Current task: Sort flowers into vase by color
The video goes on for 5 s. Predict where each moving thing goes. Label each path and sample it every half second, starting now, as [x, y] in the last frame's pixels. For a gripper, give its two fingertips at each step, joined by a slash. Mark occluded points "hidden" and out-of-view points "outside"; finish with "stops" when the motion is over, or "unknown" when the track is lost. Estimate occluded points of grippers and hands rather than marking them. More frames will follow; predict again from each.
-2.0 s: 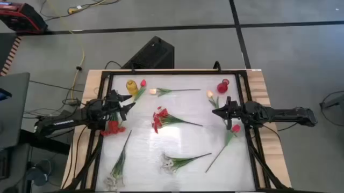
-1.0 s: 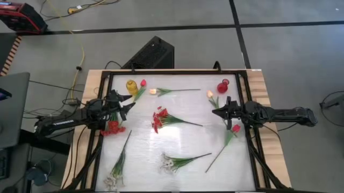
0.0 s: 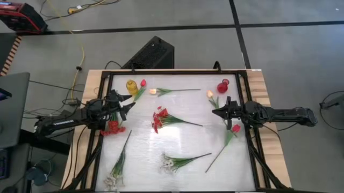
red flower bunch: [169, 120] [169, 120] [169, 120] [169, 120] [169, 120] [169, 120] [169, 120] [169, 120] [167, 122] [187, 91] [218, 65]
robot's left gripper: [132, 96]/[135, 103] [133, 99]/[135, 103] [136, 103]/[137, 108] [140, 101]/[141, 109] [143, 106]/[143, 115] [144, 107]/[144, 115] [144, 108]/[145, 116] [144, 108]/[145, 116] [144, 108]/[145, 116] [144, 110]/[144, 117] [141, 102]/[144, 109]
robot's right gripper: [212, 112]/[212, 111] [212, 112]/[212, 111] [213, 108]/[213, 107] [208, 107]/[208, 106] [193, 107]/[193, 106] [186, 118]/[187, 113] [182, 125]/[183, 118] [182, 126]/[183, 120] [181, 124]/[181, 123] [194, 98]/[194, 97] [221, 71]/[222, 71]

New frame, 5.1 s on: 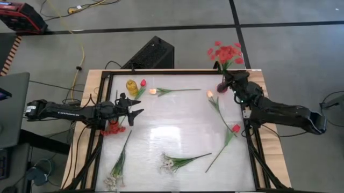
red flower bunch: [225, 61] [231, 57] [227, 59] [224, 63] stops
robot's left gripper: [141, 102]/[144, 109] [141, 102]/[144, 110] [142, 103]/[144, 110] [142, 103]/[144, 110] [142, 103]/[144, 110] [143, 108]/[144, 116] [131, 98]/[136, 104] [118, 102]/[125, 107] [112, 105]/[118, 109] [112, 109]/[118, 113] [114, 114]/[118, 115]
robot's right gripper: [224, 70]/[224, 69] [229, 68]/[229, 68] [226, 69]/[227, 69] [224, 73]/[227, 72] [222, 84]/[228, 80] [205, 107]/[206, 102] [194, 130]/[194, 124] [188, 134]/[188, 127] [187, 136]/[186, 129] stops

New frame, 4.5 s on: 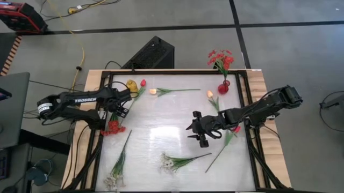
red flower bunch: [113, 120] [113, 120] [112, 122] [122, 124] [142, 124] [149, 125] [150, 126] [149, 128] [157, 136] [190, 112] [220, 84]
robot's left gripper: [112, 109]/[118, 113] [114, 114]/[118, 115] [116, 113]/[117, 113] [132, 118]/[132, 118] [151, 116]/[151, 116] [156, 120]/[156, 120] [156, 121]/[156, 121] [156, 121]/[156, 122] [156, 115]/[156, 119] [153, 109]/[153, 114] [153, 110]/[153, 115]
robot's right gripper: [188, 137]/[186, 130] [187, 137]/[186, 130] [187, 137]/[186, 130] [186, 136]/[185, 129] [176, 131]/[174, 126] [163, 120]/[160, 118] [160, 115]/[158, 113] [160, 115]/[160, 115] [170, 123]/[169, 123] [198, 119]/[198, 119] [227, 88]/[227, 87]

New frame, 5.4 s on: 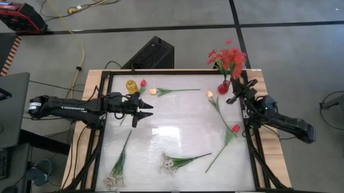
red flower bunch: [234, 66] [237, 63] [241, 62] [240, 73] [211, 91] [195, 92] [192, 92] [190, 91] [190, 91] [197, 89] [208, 82]
robot's left gripper: [153, 108]/[153, 114] [153, 108]/[153, 113] [154, 107]/[154, 113] [170, 105]/[169, 113] [182, 100]/[182, 108] [182, 103]/[181, 111] [182, 109]/[181, 109] [177, 107]/[177, 107] [177, 107]/[177, 107] [175, 105]/[176, 107] [158, 103]/[159, 109]
robot's right gripper: [231, 79]/[231, 79] [232, 73]/[232, 73] [232, 76]/[232, 76] [227, 83]/[227, 83] [201, 100]/[201, 100] [185, 101]/[185, 101] [182, 102]/[182, 101] [178, 107]/[176, 100] [174, 108]/[173, 100] [174, 104]/[173, 103] [191, 95]/[191, 95]

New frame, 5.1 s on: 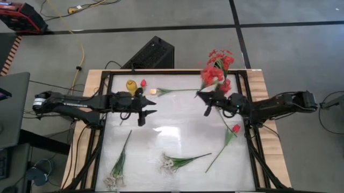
red flower bunch: [211, 80] [220, 68] [237, 68] [241, 66] [243, 65] [241, 64] [236, 67] [234, 68] [242, 71] stops
robot's left gripper: [156, 104]/[156, 110] [144, 104]/[145, 110] [143, 107]/[143, 114] [144, 107]/[143, 114] [144, 108]/[143, 114] [143, 107]/[143, 113] [143, 107]/[143, 113] [143, 107]/[143, 113] [143, 108]/[143, 114] stops
robot's right gripper: [197, 92]/[197, 92] [216, 82]/[217, 82] [229, 81]/[229, 81] [231, 79]/[231, 79] [231, 78]/[232, 78] [229, 77]/[230, 77] [227, 78]/[230, 78] [220, 82]/[227, 80] [220, 93]/[227, 89] [212, 122]/[218, 121] [209, 150]/[216, 151]

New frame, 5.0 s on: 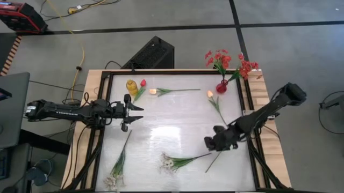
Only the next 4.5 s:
red tulip: [227, 142] [227, 142] [227, 142] [227, 142] [224, 140] [219, 136] [218, 119] [221, 84] [236, 70] [235, 68]
robot's right gripper: [209, 150]/[216, 151] [204, 162]/[212, 162] [214, 156]/[222, 156] [220, 147]/[229, 148] [221, 146]/[227, 147] [222, 148]/[222, 148] [206, 123]/[206, 123] [215, 86]/[215, 86] [235, 73]/[235, 73] [235, 72]/[235, 72]

